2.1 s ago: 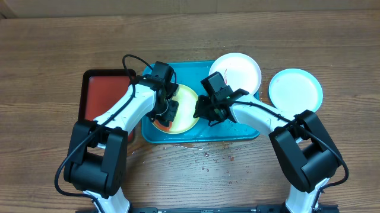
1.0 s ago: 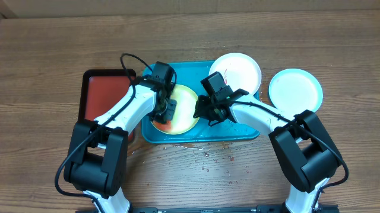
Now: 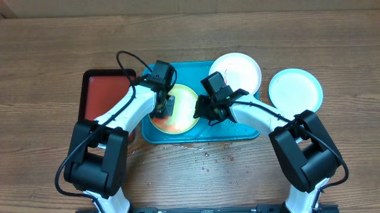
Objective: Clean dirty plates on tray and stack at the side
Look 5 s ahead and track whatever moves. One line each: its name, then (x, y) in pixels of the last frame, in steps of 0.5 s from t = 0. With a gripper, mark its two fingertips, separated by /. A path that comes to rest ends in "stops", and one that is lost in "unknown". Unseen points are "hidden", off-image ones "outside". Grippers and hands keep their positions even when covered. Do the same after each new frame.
yellow plate: (175, 109) (174, 108) (174, 108) (174, 108) (174, 108) (180, 107) (188, 95) (196, 82) (201, 74) (201, 75) (200, 80)
pink and dark green sponge: (160, 117) (183, 108) (164, 99) (165, 100) (165, 99) (146, 87) stops
robot's left gripper: (161, 112)/(161, 112) (183, 104)/(183, 104) (158, 91)/(158, 91) (175, 121)/(175, 121) (170, 91)/(170, 91) (144, 82)/(145, 82) stops
robot's right gripper: (203, 113)/(203, 113) (203, 113)/(203, 113) (203, 113)/(203, 113) (203, 113)/(203, 113) (203, 113)/(203, 113) (210, 110)/(210, 110) (220, 92)/(220, 92) (222, 86)/(222, 86) (223, 86)/(223, 86) (223, 86)/(223, 86) (219, 92)/(219, 92)

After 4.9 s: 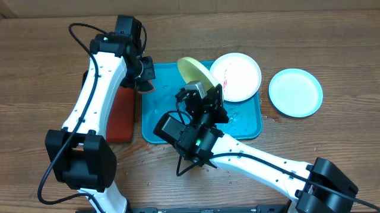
yellow plate: (198, 78) (204, 86) (211, 93) (217, 101) (216, 102) (216, 102) (234, 85) (258, 67) (295, 84) (296, 89) (293, 89)
robot's right gripper: (221, 88)/(221, 88) (210, 119)/(210, 119) (234, 99)/(234, 99) (297, 88)/(297, 88) (253, 103)/(261, 105) (237, 112)/(244, 114) (238, 120)/(238, 120) (290, 83)/(291, 83) (324, 106)/(324, 106) (307, 100)/(313, 107) (270, 80)/(279, 86)

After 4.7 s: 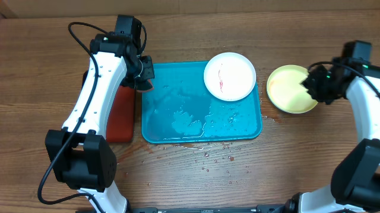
white plate: (230, 77) (230, 77) (221, 83) (197, 101) (197, 102) (195, 101) (190, 101) stops
pink and dark green sponge: (145, 86) (145, 86) (145, 86) (145, 87) (146, 87) (148, 88) (159, 87) (168, 91) (175, 100) (181, 108) (190, 93)
robot's left gripper: (143, 80)/(144, 80) (143, 80)/(144, 80) (143, 80)/(144, 80) (143, 80)/(144, 80) (144, 80)/(144, 80) (147, 83)/(147, 83) (157, 81)/(157, 81) (175, 87)/(175, 87) (178, 93)/(178, 93) (183, 105)/(183, 105) (188, 86)/(188, 86)
robot's right gripper: (302, 84)/(309, 90) (258, 84)/(265, 88) (240, 100)/(243, 101) (217, 117)/(223, 118) (216, 94)/(228, 91) (218, 96)/(222, 95) (218, 106)/(218, 106) stops

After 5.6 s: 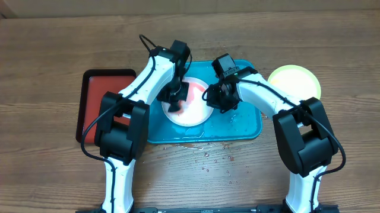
pink and dark green sponge: (175, 107) (189, 101) (170, 104) (182, 98) (190, 95) (194, 96) (191, 98) (170, 104) (181, 105) (167, 88) (151, 79)
robot's left gripper: (174, 106)/(174, 106) (190, 95)/(190, 95) (168, 100)/(168, 100) (181, 106)/(182, 106) (183, 87)/(183, 87) (188, 103)/(189, 103) (192, 89)/(193, 89) (159, 102)/(159, 102) (189, 99)/(189, 99) (158, 80)/(158, 80) (152, 73)/(152, 73)

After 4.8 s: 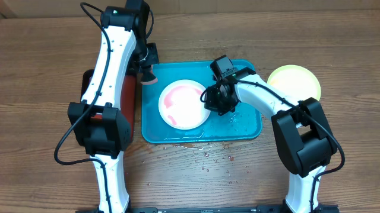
white plate: (185, 105) (201, 105) (205, 92) (210, 78) (212, 78) (212, 80) (211, 94) (249, 75) (289, 77) (291, 82) (293, 86)
pink and dark green sponge: (148, 78) (155, 80) (158, 88) (161, 95) (161, 97) (161, 98) (156, 82) (124, 89) (115, 99) (112, 104) (111, 106)
robot's left gripper: (147, 72)/(148, 72) (154, 75)/(154, 75) (156, 82)/(156, 82) (160, 91)/(160, 91) (160, 93)/(160, 93) (160, 93)/(161, 93) (158, 76)/(159, 76) (122, 83)/(122, 83) (113, 93)/(113, 93) (116, 101)/(116, 101) (106, 102)/(115, 102)
robot's right gripper: (213, 111)/(213, 111) (230, 108)/(230, 108) (236, 93)/(236, 93) (234, 83)/(234, 83) (233, 84)/(233, 84) (233, 84)/(234, 84) (237, 98)/(237, 98) (278, 85)/(278, 85) (315, 91)/(315, 91) (313, 97)/(313, 97) (312, 101)/(318, 105)

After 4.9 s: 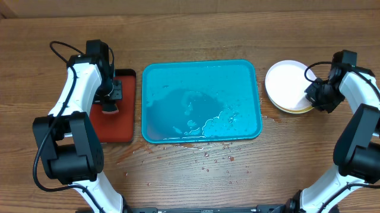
robot's left gripper: (109, 102)/(112, 102) (91, 93)/(121, 90) (86, 80)/(117, 77) (86, 79)/(117, 77) (86, 79)/(117, 77) (86, 79)/(117, 77) (86, 79)/(117, 77) (86, 79)/(117, 77) (86, 79)/(117, 77) (86, 79)/(117, 77) (65, 65)/(103, 61)
robot's right gripper: (313, 101)/(318, 105) (316, 88)/(326, 95) (295, 70)/(310, 77) (293, 63)/(327, 73) (282, 85)/(315, 89) (285, 63)/(321, 60) (269, 115)/(300, 105) (266, 124)/(297, 114) (265, 126)/(294, 117) stops

